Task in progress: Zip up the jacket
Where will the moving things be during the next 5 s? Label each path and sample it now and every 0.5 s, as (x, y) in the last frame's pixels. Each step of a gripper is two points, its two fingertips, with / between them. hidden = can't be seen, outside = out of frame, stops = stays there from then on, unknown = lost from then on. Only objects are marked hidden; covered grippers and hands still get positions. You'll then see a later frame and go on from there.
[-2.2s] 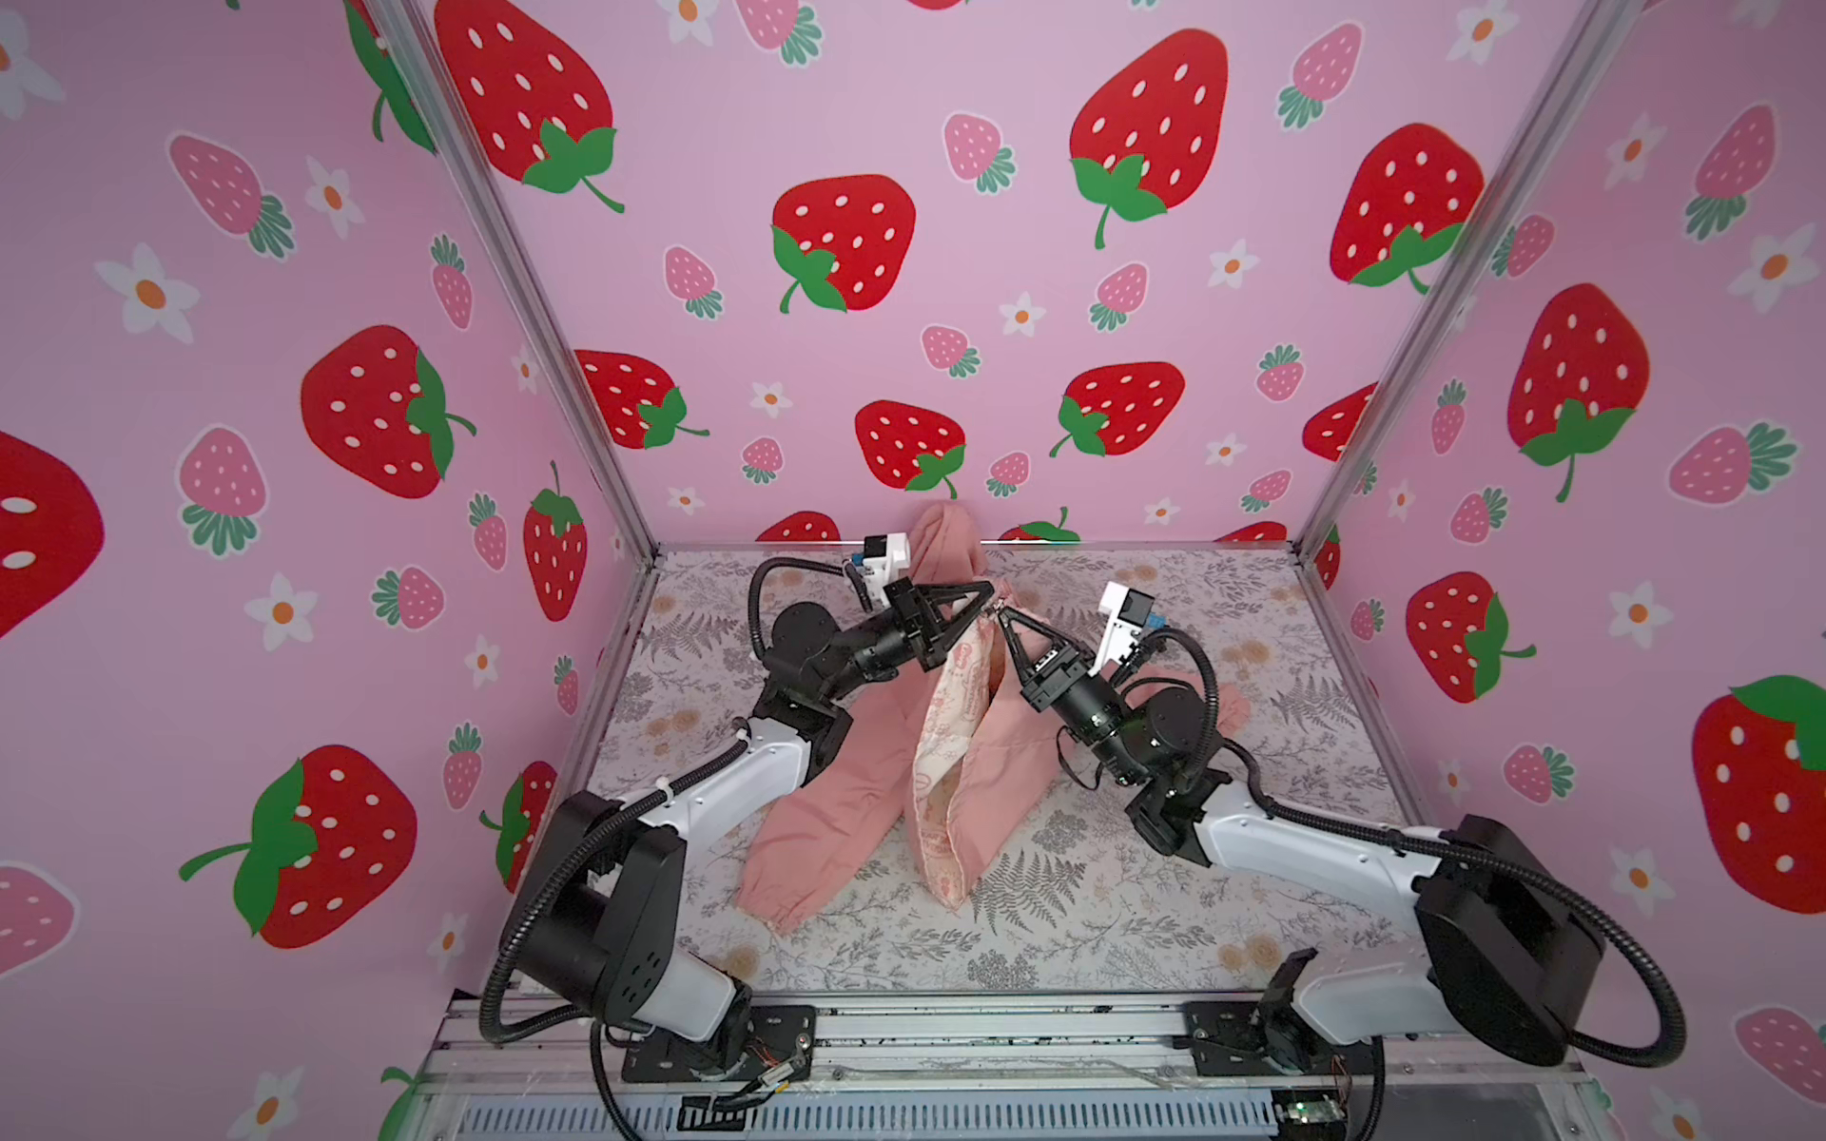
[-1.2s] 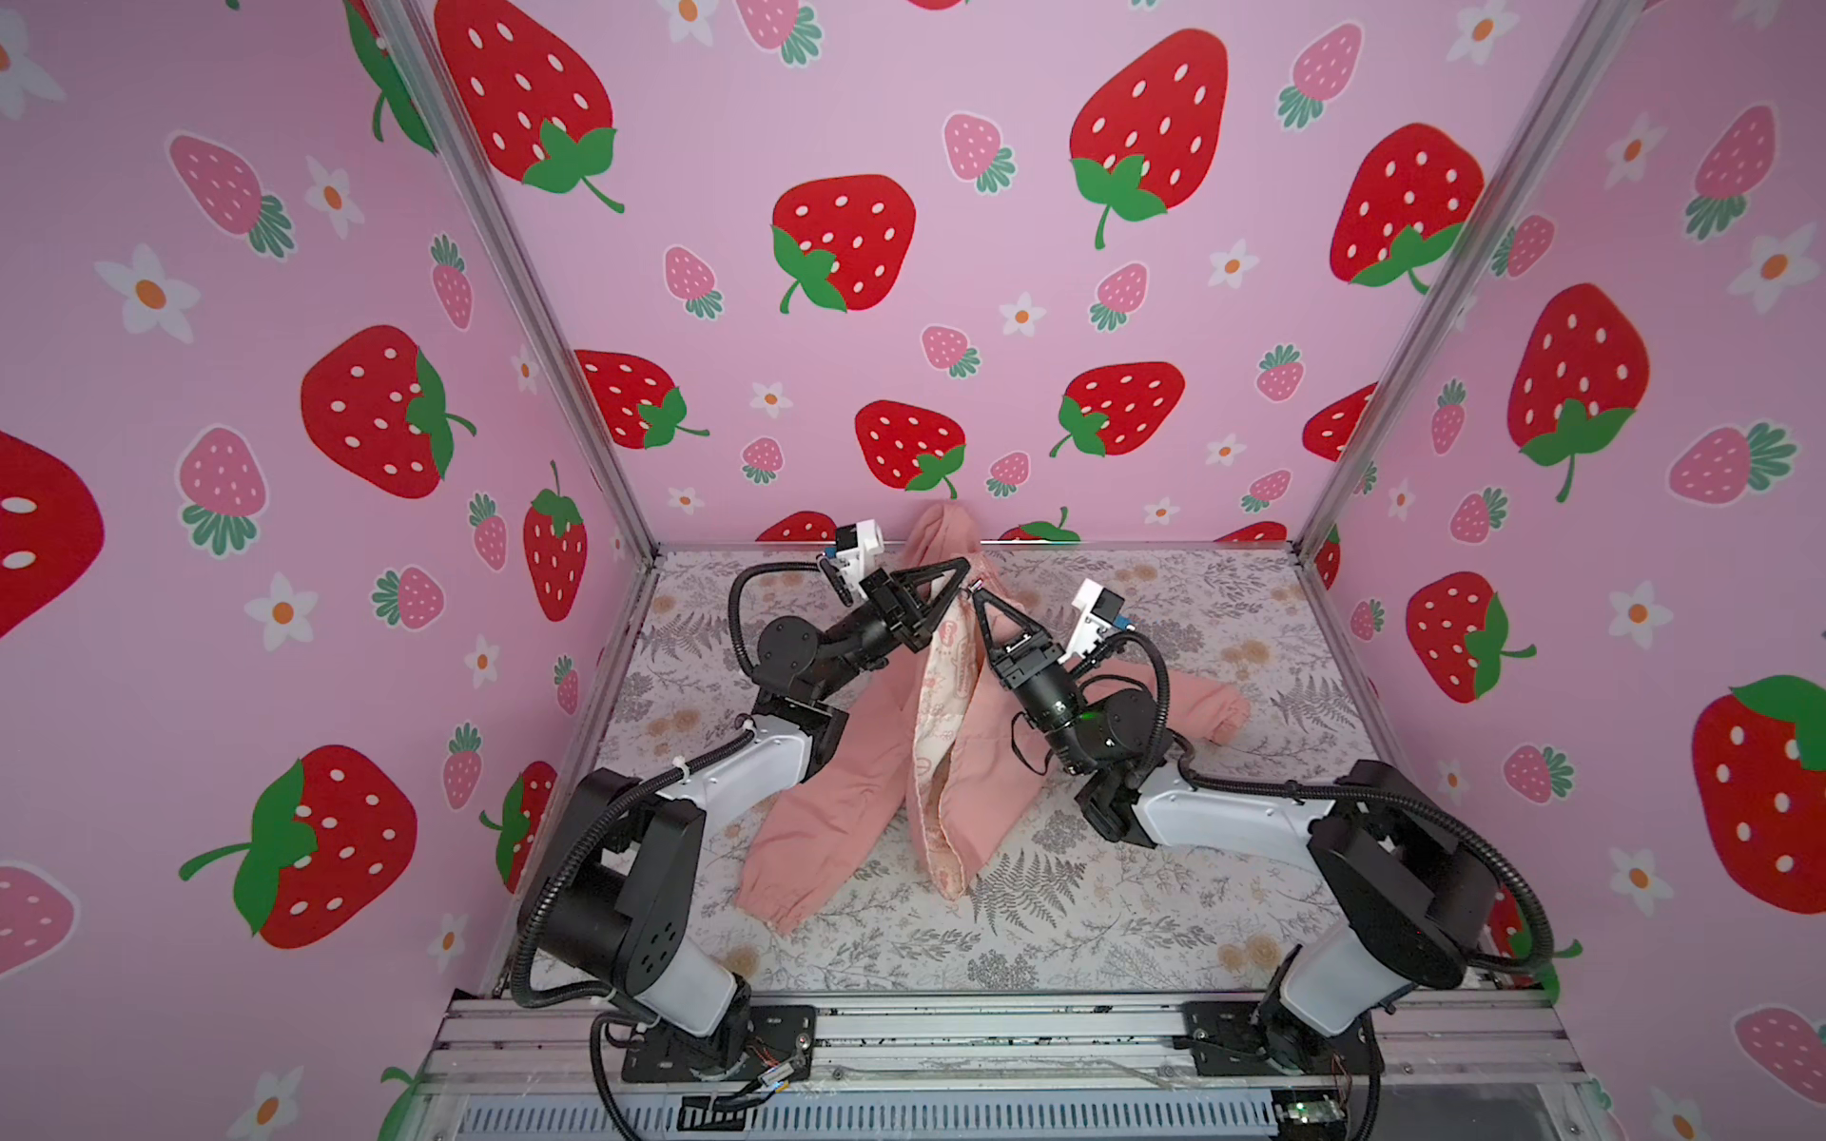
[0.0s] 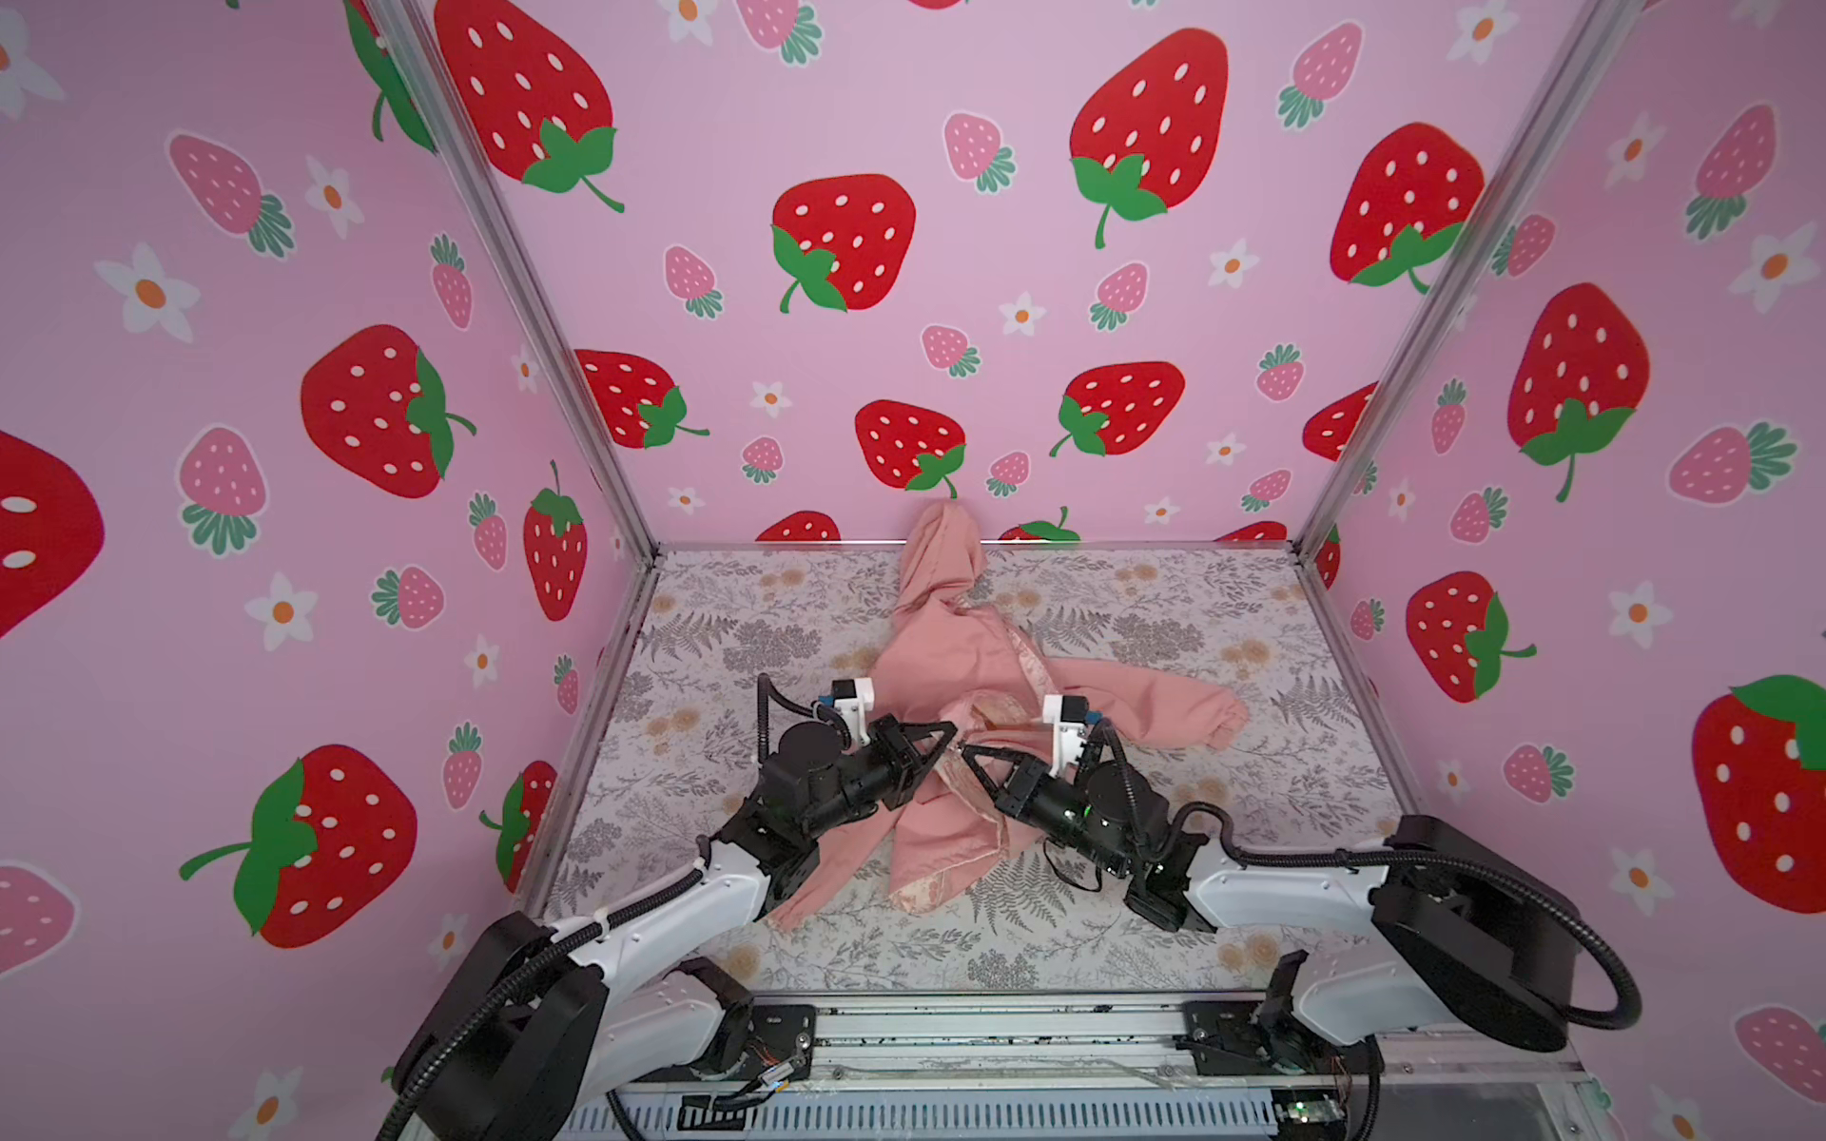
robot's left gripper: (951, 730)/(951, 729) (945, 769)/(951, 755) (957, 770)/(962, 759) (969, 765)/(969, 764) (975, 755)/(975, 754) (972, 751)/(972, 751) (973, 745)/(973, 744) (987, 745)/(990, 731) stops
robot's right gripper: (963, 759)/(963, 759) (959, 806)/(959, 806) (968, 798)/(968, 798) (970, 799)/(970, 799) (975, 794)/(975, 794) (967, 793)/(967, 793) (969, 784)/(969, 784) (991, 756)/(991, 756) (1004, 742)/(1004, 742) stops

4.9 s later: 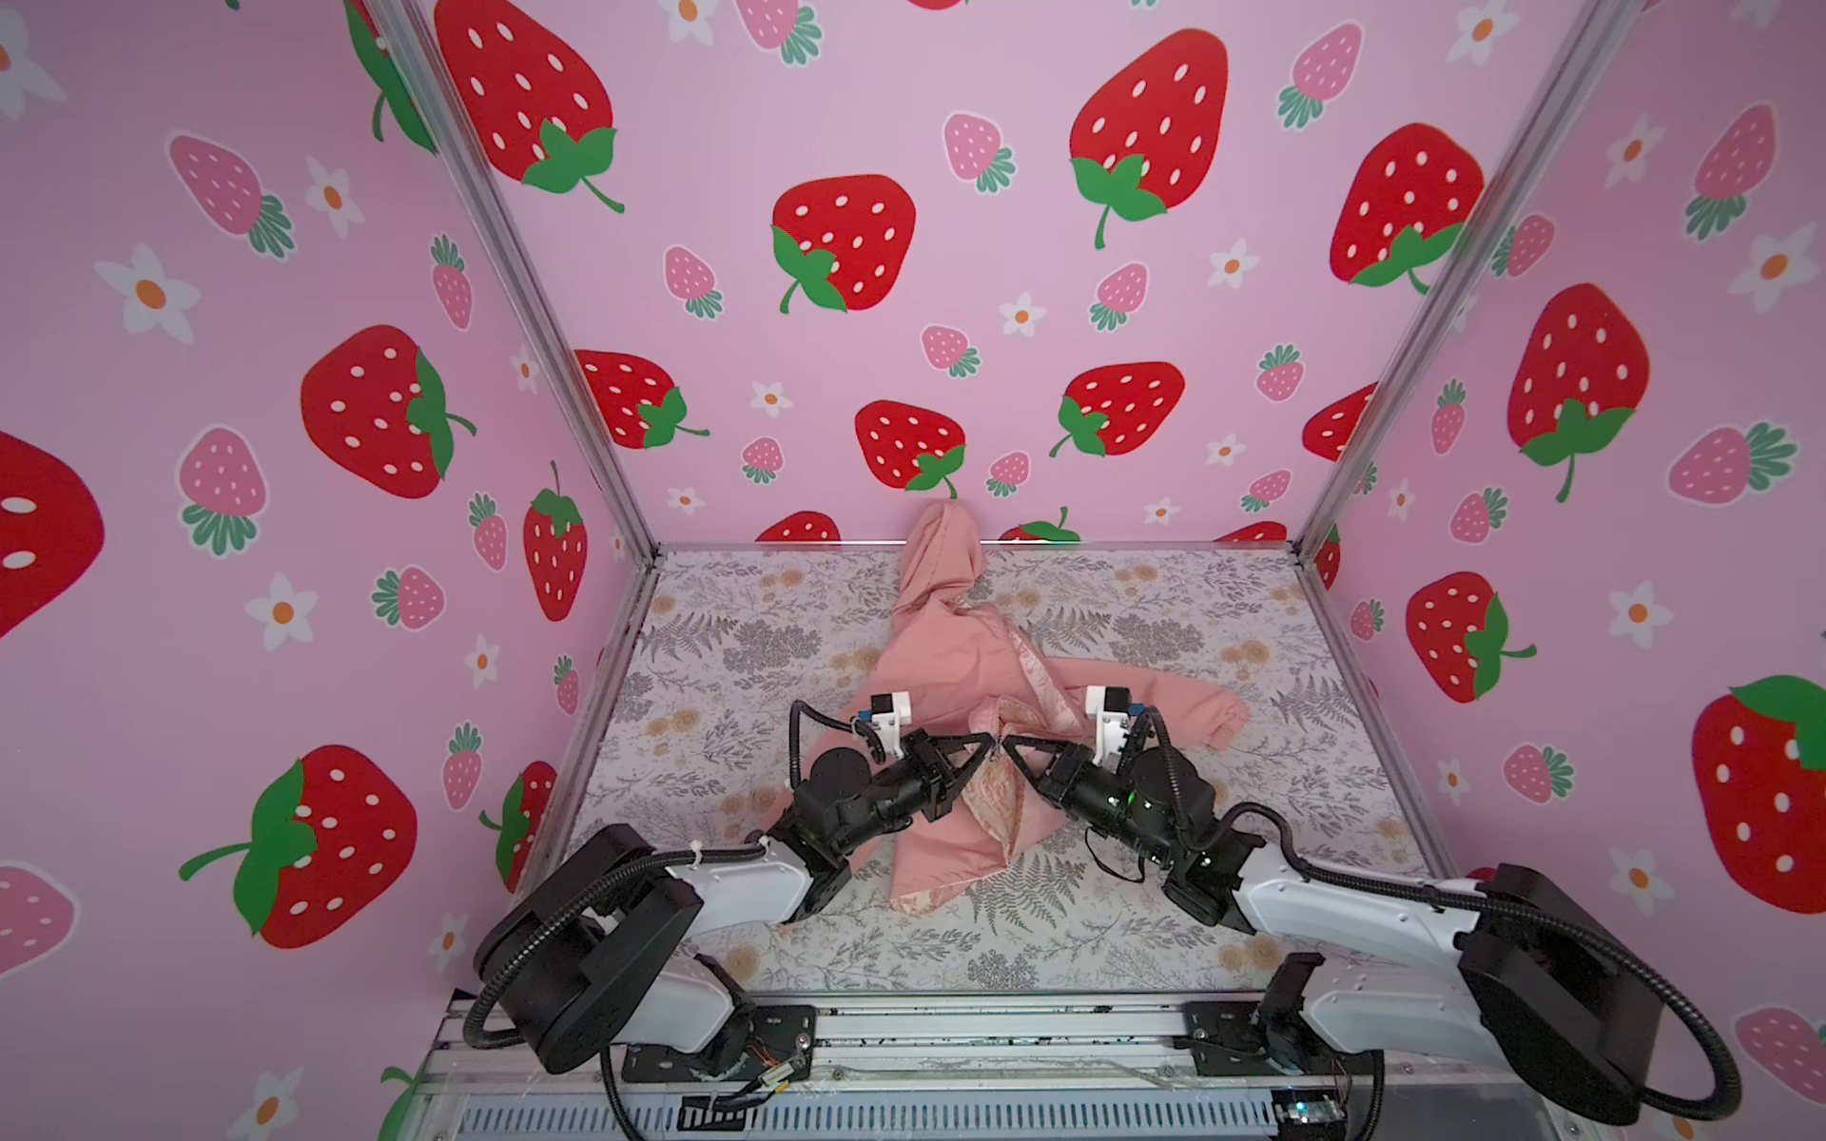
robot's left gripper: (991, 741)/(991, 740) (993, 740)/(993, 739) (993, 741)/(993, 740) (993, 741)/(993, 740) (993, 741)/(993, 740) (988, 734)/(988, 733) (991, 726)/(991, 725) (991, 727)/(991, 726) (982, 721)/(982, 720) (969, 710)/(969, 710) (975, 692)/(975, 691)
robot's right gripper: (1005, 743)/(1005, 743) (1008, 741)/(1009, 743) (1008, 741)/(1009, 743) (1008, 743)/(1009, 744) (1006, 746)/(1007, 746) (1003, 746)/(1004, 746) (999, 747)/(999, 747) (997, 752)/(998, 752) (984, 748)/(984, 748) (967, 738)/(967, 738) (968, 721)/(968, 721)

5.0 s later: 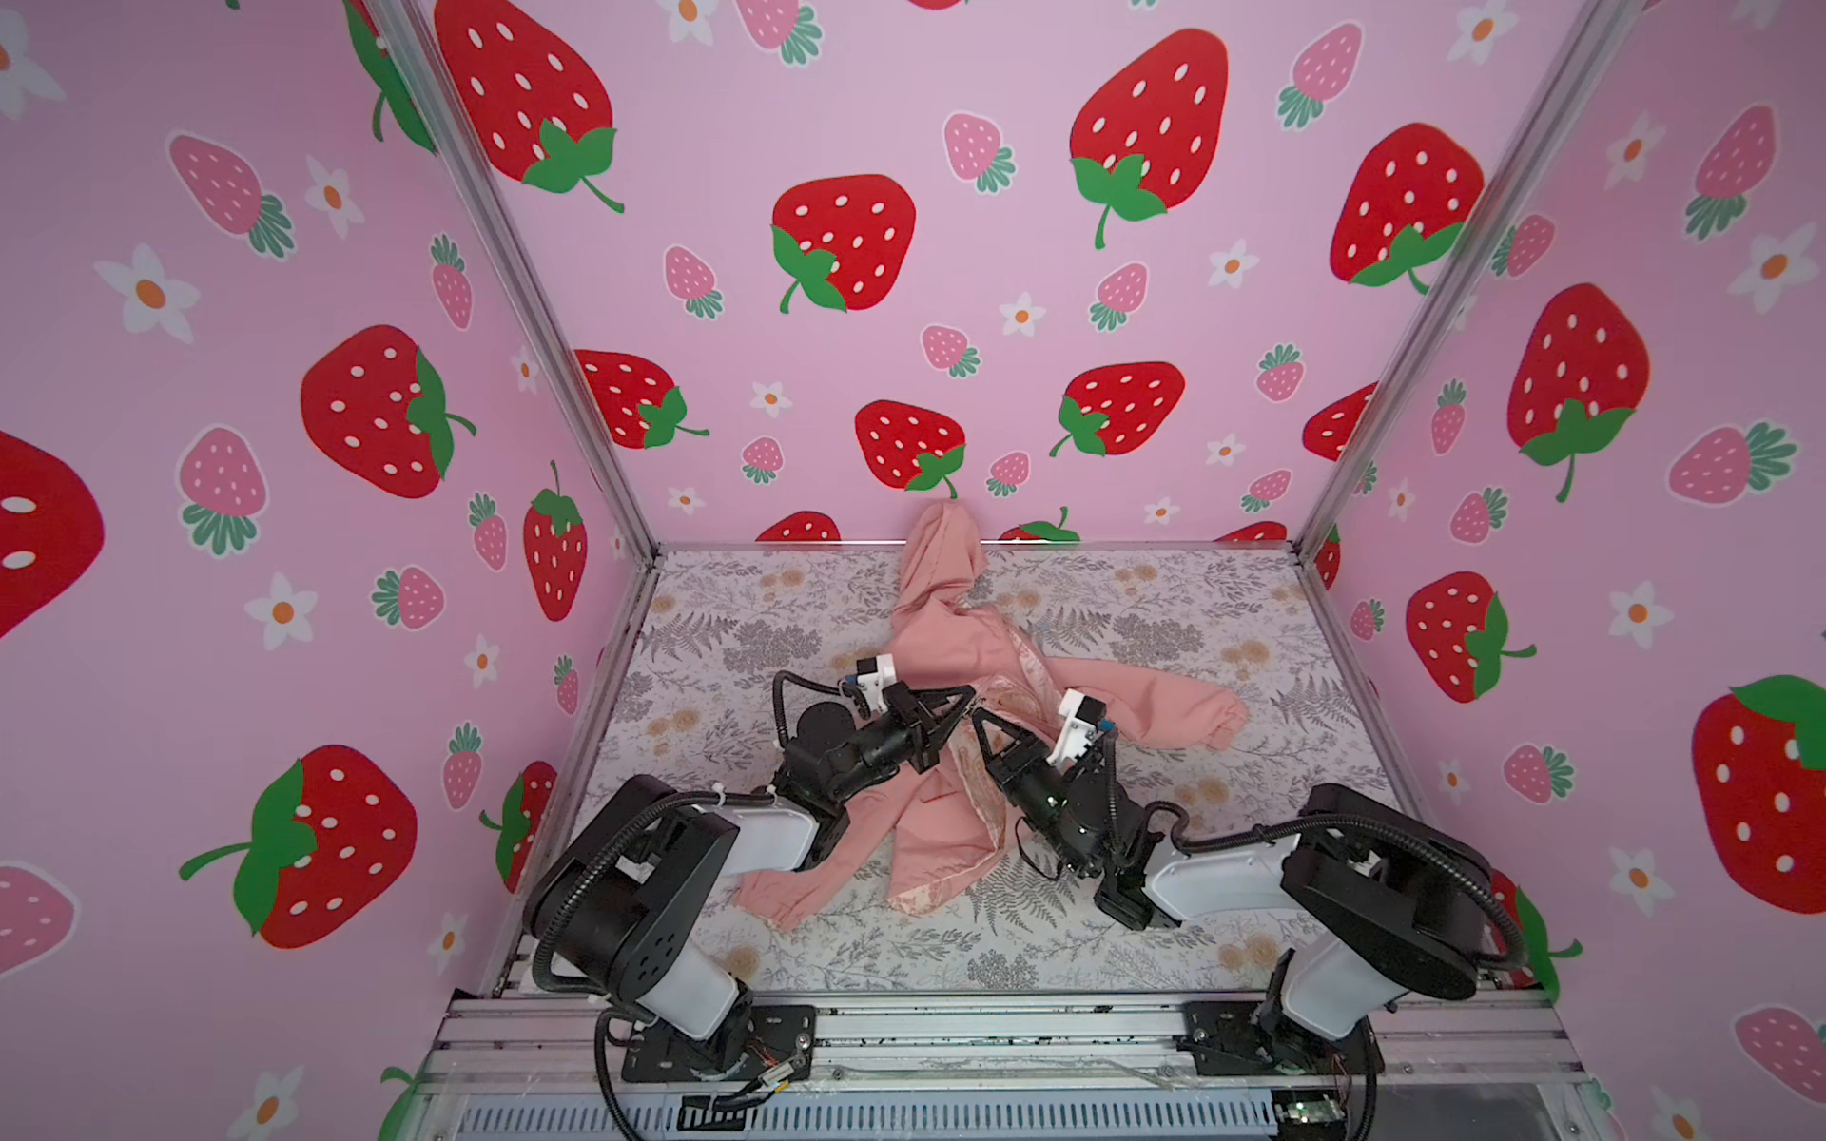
robot's left gripper: (975, 692)/(974, 691) (982, 695)/(982, 695) (990, 707)/(990, 706) (984, 698)/(984, 696) (975, 683)/(975, 682) (986, 695)/(986, 694) (989, 699)/(989, 698) (993, 659)/(993, 658) (994, 659)/(994, 658) (990, 675)/(990, 674) (974, 720)/(974, 719)
robot's right gripper: (969, 721)/(969, 721) (978, 731)/(978, 731) (992, 745)/(992, 745) (980, 733)/(980, 733) (963, 720)/(963, 720) (981, 736)/(981, 736) (981, 737)/(982, 737) (979, 798)/(985, 804) (1028, 768)/(1035, 776) (1029, 720)/(1047, 727) (994, 713)/(1020, 708)

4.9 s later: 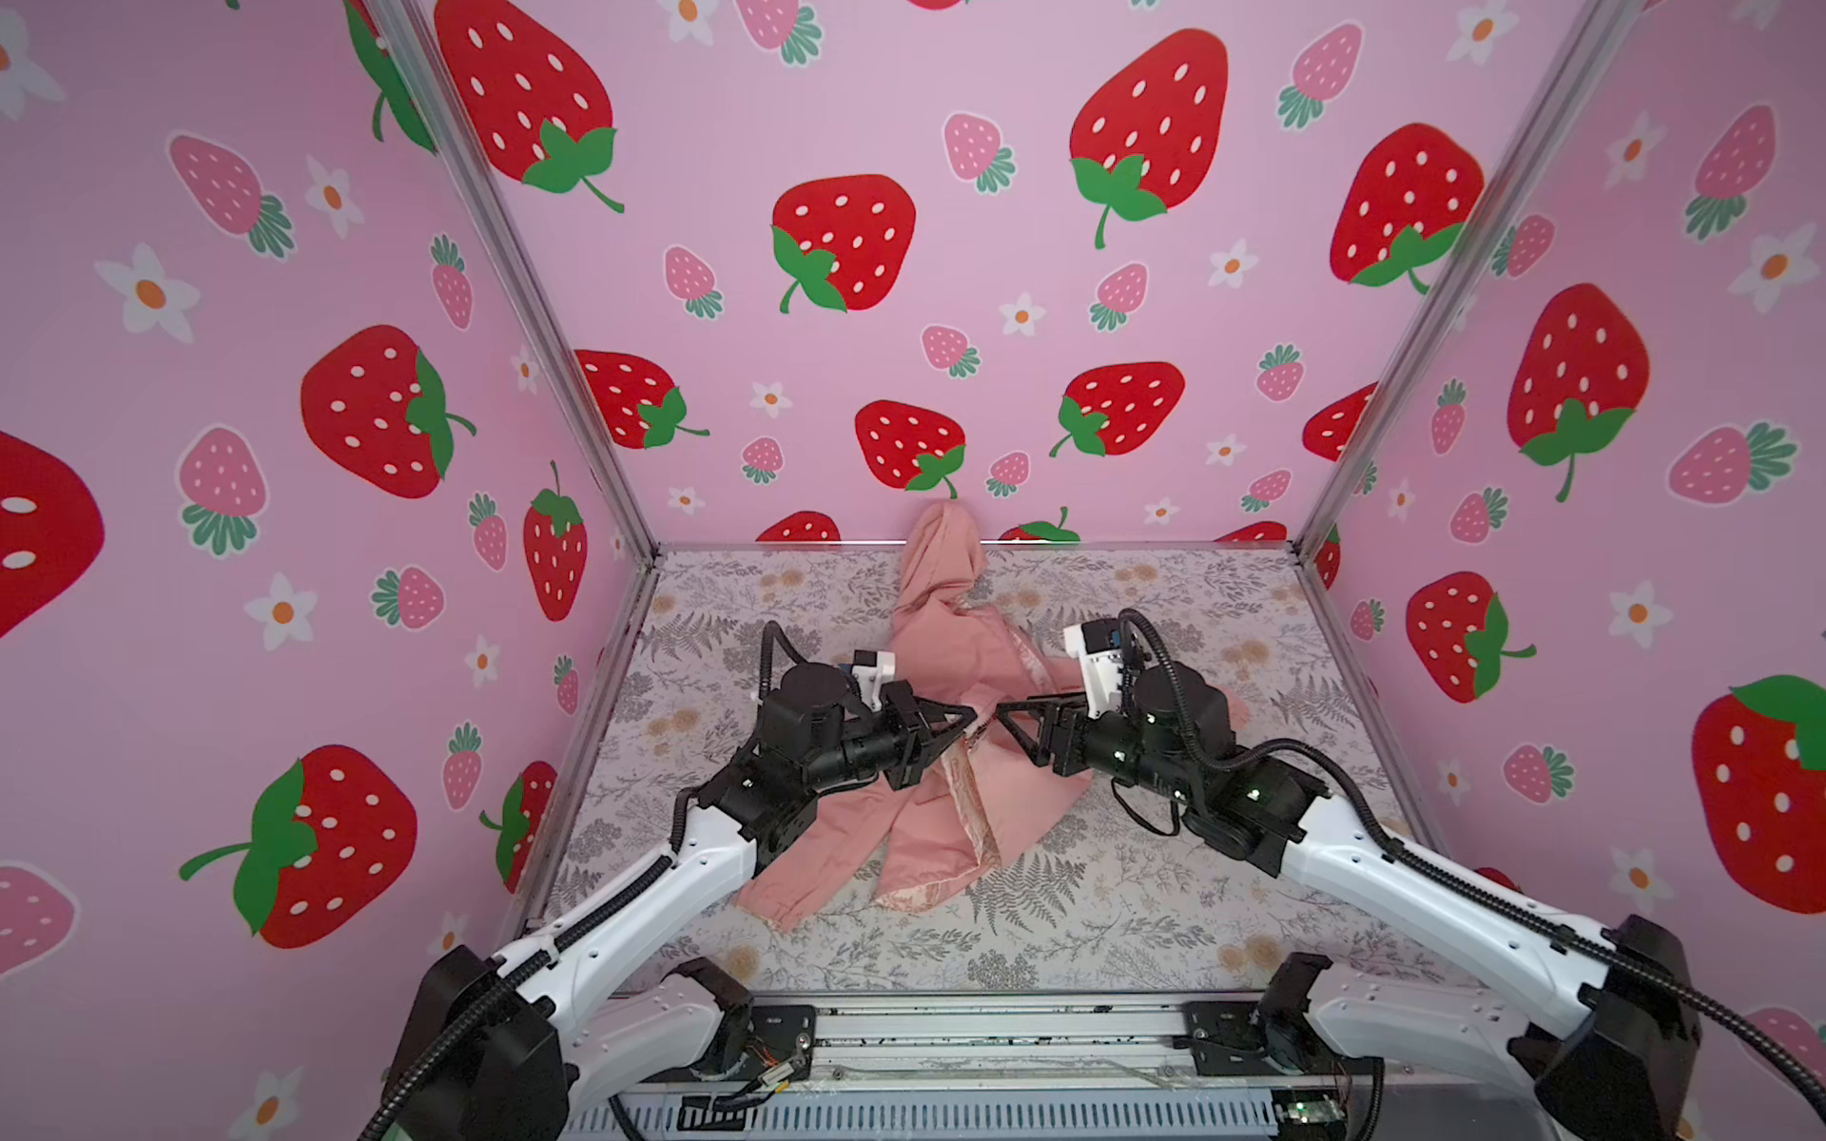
robot's left gripper: (973, 716)/(973, 714) (971, 738)/(971, 737) (971, 740)/(971, 739) (970, 740)/(971, 739) (971, 740)/(971, 739) (971, 738)/(971, 737) (972, 739)/(973, 738) (972, 739)/(973, 738) (976, 737)/(976, 736) (979, 736)/(980, 735) (963, 764)/(972, 747)
robot's right gripper: (997, 710)/(1024, 706) (986, 725)/(1016, 715) (955, 756)/(993, 736) (950, 766)/(990, 744) (961, 760)/(988, 746) (971, 756)/(989, 746) (964, 763)/(989, 749) (972, 764)/(989, 754) (977, 760)/(989, 754) (983, 756)/(984, 756) (978, 774)/(979, 774)

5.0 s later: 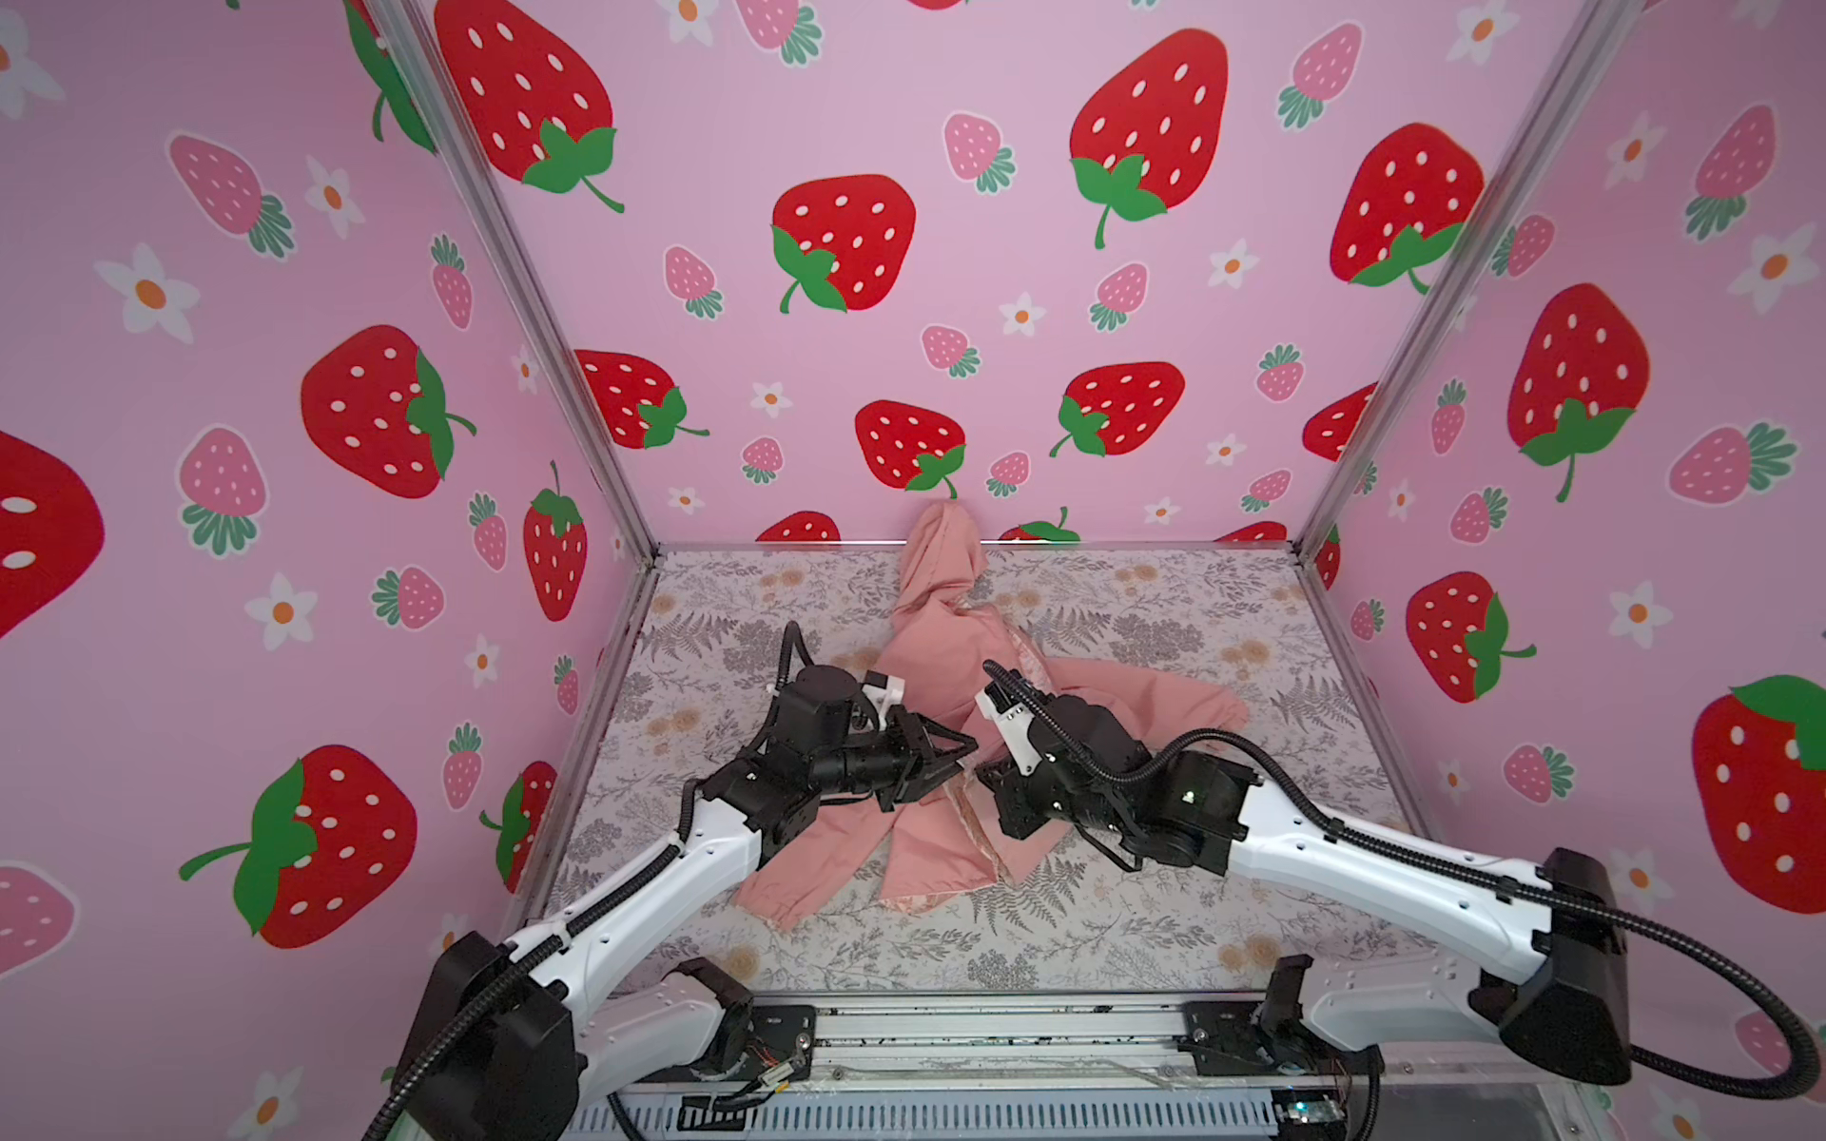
robot's left gripper: (965, 760)/(974, 744) (933, 788)/(942, 774) (919, 795)/(932, 785) (936, 803)/(952, 798) (947, 792)/(960, 790) (952, 791)/(953, 791) (940, 791)/(942, 791) (937, 789)/(950, 785) (940, 773)/(940, 773) (928, 754)/(928, 754) (913, 725)/(914, 725)
robot's right gripper: (980, 773)/(980, 773) (966, 783)/(966, 783) (951, 776)/(951, 776) (947, 774)/(947, 774) (949, 776)/(949, 776) (954, 776)/(954, 776) (974, 768)/(974, 768) (976, 767)/(976, 767) (979, 766)/(979, 766) (1015, 733)/(1015, 733) (1040, 695)/(1040, 695)

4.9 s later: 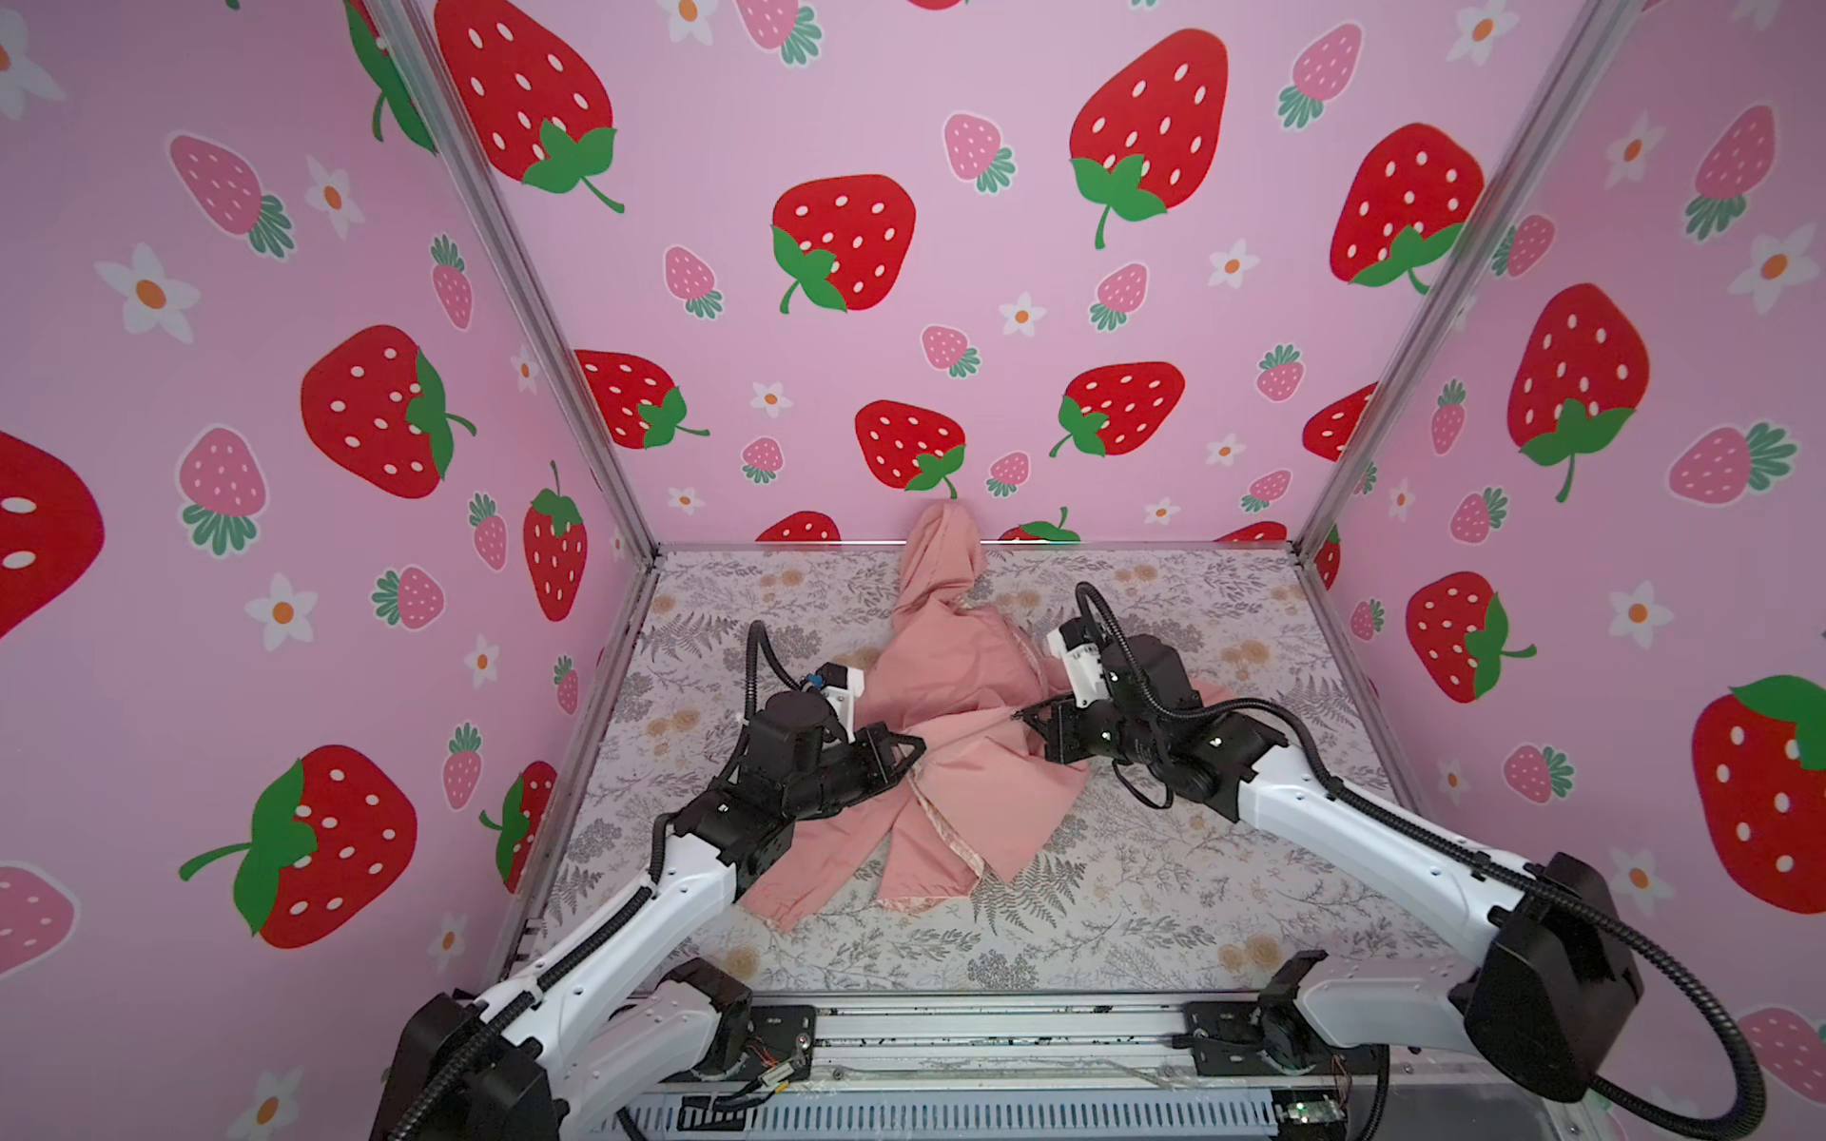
pink hooded jacket: (964, 736) (992, 717) (1013, 693) (1030, 613) (1024, 656) (1020, 680) stops
robot's left gripper: (919, 742)/(920, 741) (883, 633)/(884, 633) (860, 579)/(861, 579) (840, 474)/(840, 473) (828, 577)/(828, 576) (807, 733)/(836, 712) (743, 642)/(804, 617) (698, 662)/(768, 642) (724, 737)/(790, 729) (721, 704)/(787, 697) (722, 705)/(788, 698)
robot's right gripper: (1029, 711)/(1029, 711) (1087, 622)/(1087, 622) (1130, 573)/(1130, 573) (1228, 495)/(1228, 495) (1223, 615)/(1223, 615) (1185, 758)/(1209, 773) (1251, 641)/(1315, 673) (1306, 634)/(1378, 672) (1221, 706)/(1293, 723) (1223, 688)/(1295, 704) (1222, 688)/(1294, 704)

